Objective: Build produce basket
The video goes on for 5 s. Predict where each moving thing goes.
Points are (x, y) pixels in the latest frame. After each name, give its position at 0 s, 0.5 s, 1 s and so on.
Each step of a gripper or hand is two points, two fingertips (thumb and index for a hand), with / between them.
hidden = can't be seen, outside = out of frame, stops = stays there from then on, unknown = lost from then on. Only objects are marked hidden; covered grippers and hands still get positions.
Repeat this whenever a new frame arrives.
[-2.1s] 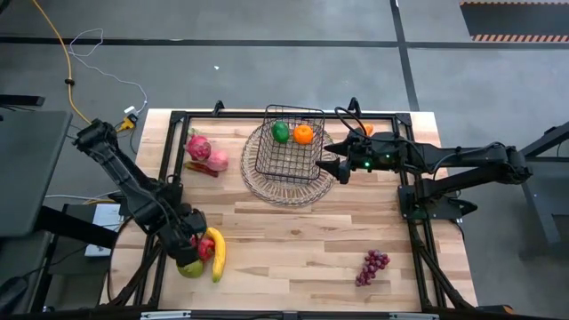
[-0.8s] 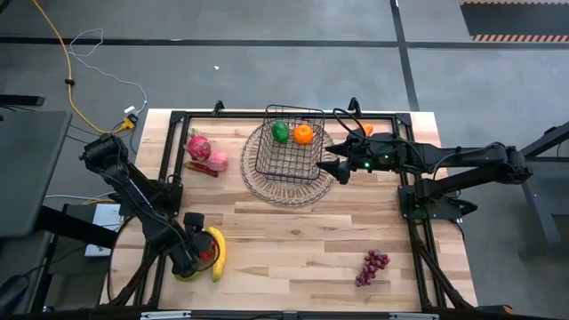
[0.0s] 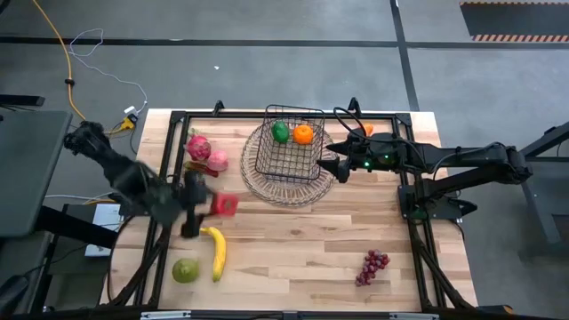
red bell pepper: (224, 204) (241, 179) (259, 153) (288, 138) (288, 148) stops
robot's left gripper: (222, 195)/(222, 212) (252, 153)/(254, 168) (258, 149)/(261, 163) (282, 133)/(286, 146) (283, 140)/(285, 152) (283, 139)/(284, 155) (279, 131)/(281, 150) (282, 112)/(289, 132) (249, 140)/(248, 162) (243, 143)/(242, 165) (244, 143)/(244, 165)
robot's right gripper: (317, 161)/(326, 148) (316, 161)/(324, 146) (316, 161)/(322, 144) (315, 159)/(321, 143) (315, 159)/(321, 143) (315, 158)/(322, 142) (315, 158)/(322, 142) (315, 158)/(322, 142) (315, 158)/(322, 142) (315, 159)/(322, 142) (337, 127)/(355, 125)

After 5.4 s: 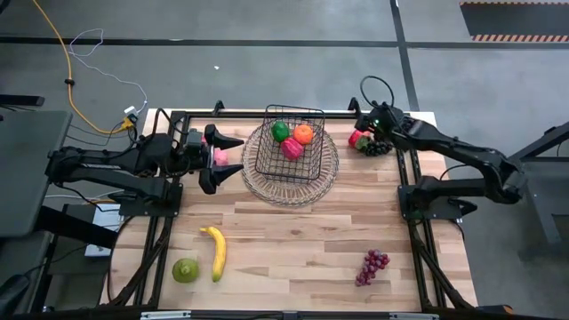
red-orange mango: (361, 135) (361, 135) (360, 134) (360, 132) (361, 119) (348, 128) (334, 145) (328, 144) (301, 143) stops
black grape bunch: (374, 147) (374, 147) (374, 147) (374, 144) (374, 128) (357, 150) (341, 189) (348, 216) stops
robot's right gripper: (361, 125)/(379, 134) (361, 126)/(378, 136) (354, 128)/(372, 136) (358, 130)/(372, 136) (358, 110)/(371, 113) (343, 107)/(353, 102) (327, 142)/(334, 130) (323, 140)/(329, 129) (292, 139)/(302, 131) (294, 138)/(307, 133) (294, 140)/(307, 136)

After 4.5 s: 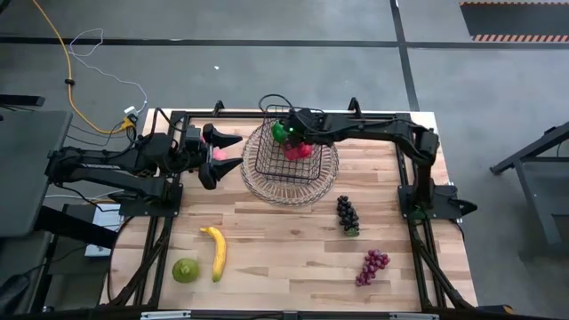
red bell pepper: (292, 148) (292, 148) (290, 149) (285, 150) (280, 150) stops
red-orange mango: (302, 145) (303, 146) (306, 149) (303, 154) (300, 157) stops
robot's left gripper: (242, 138)/(243, 159) (242, 139)/(243, 159) (242, 138)/(243, 159) (242, 138)/(243, 159) (241, 137)/(243, 157) (242, 137)/(243, 157) (232, 129)/(244, 142) (211, 143)/(229, 152) (213, 150)/(229, 162) (214, 154)/(228, 166) (214, 155)/(227, 165)
robot's right gripper: (294, 138)/(307, 133) (294, 140)/(307, 136) (299, 140)/(312, 136) (297, 137)/(317, 129) (310, 150)/(325, 134) (328, 161)/(330, 143) stops

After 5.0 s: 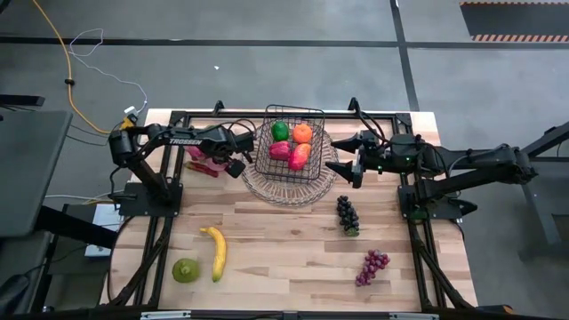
pink peach: (218, 160) (237, 138) (250, 132) (256, 148) (270, 145) (276, 155) (277, 159) (277, 160) (280, 164) stops
robot's left gripper: (214, 155)/(227, 165) (231, 135)/(244, 144) (249, 120)/(256, 134) (256, 144)/(258, 161) (269, 136)/(277, 151) (278, 146)/(287, 159) (279, 152)/(287, 165) (278, 150)/(286, 166) (275, 146)/(285, 165) (267, 140)/(272, 165) (239, 143)/(244, 169)

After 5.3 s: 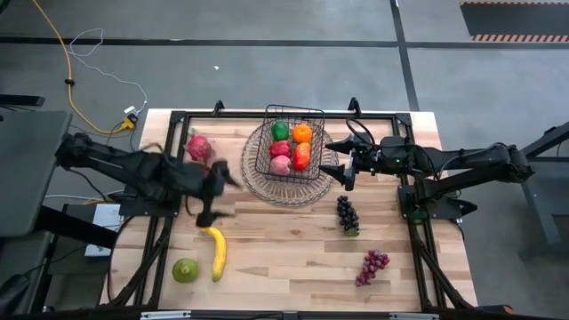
yellow banana: (217, 252) (217, 252) (217, 252) (217, 252) (218, 252) (236, 229) (259, 199) (272, 154) (289, 144) (304, 147) (306, 151)
robot's left gripper: (243, 190)/(236, 216) (226, 223)/(210, 242) (224, 225)/(209, 243) (224, 224)/(209, 241) (223, 227)/(215, 236) (223, 228)/(218, 234) (250, 174)/(248, 182) (254, 134)/(255, 142) (275, 119)/(275, 126) (293, 123)/(291, 129) (303, 124)/(300, 130)

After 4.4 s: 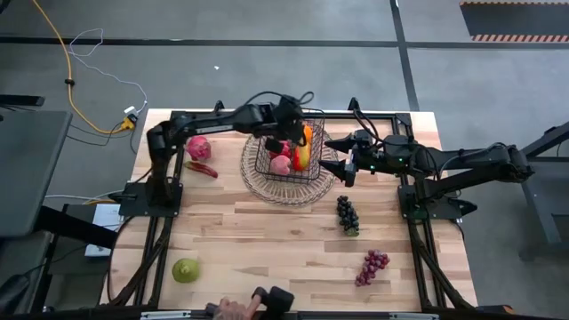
black grape bunch: (348, 216) (348, 216) (348, 216) (348, 216) (348, 216) (348, 216) (348, 216) (348, 216) (348, 216) (348, 216) (344, 199)
human hand: (261, 316)/(258, 297) (266, 316)/(265, 295) (271, 316)/(272, 293) (269, 318)/(266, 307) outside outside outside outside outside outside outside
robot's left gripper: (292, 120)/(289, 126) (302, 124)/(299, 130) (304, 124)/(299, 135) (304, 115)/(300, 129) (276, 116)/(277, 131) (248, 142)/(249, 158) (242, 137)/(245, 152) stops
robot's right gripper: (319, 161)/(324, 144) (319, 159)/(325, 142) (319, 159)/(325, 142) (319, 159)/(325, 142) (319, 159)/(325, 142) (319, 160)/(325, 142) (321, 171)/(328, 158) (340, 218)/(359, 209) (340, 218)/(360, 210) (341, 216)/(358, 210) (344, 207)/(353, 203)

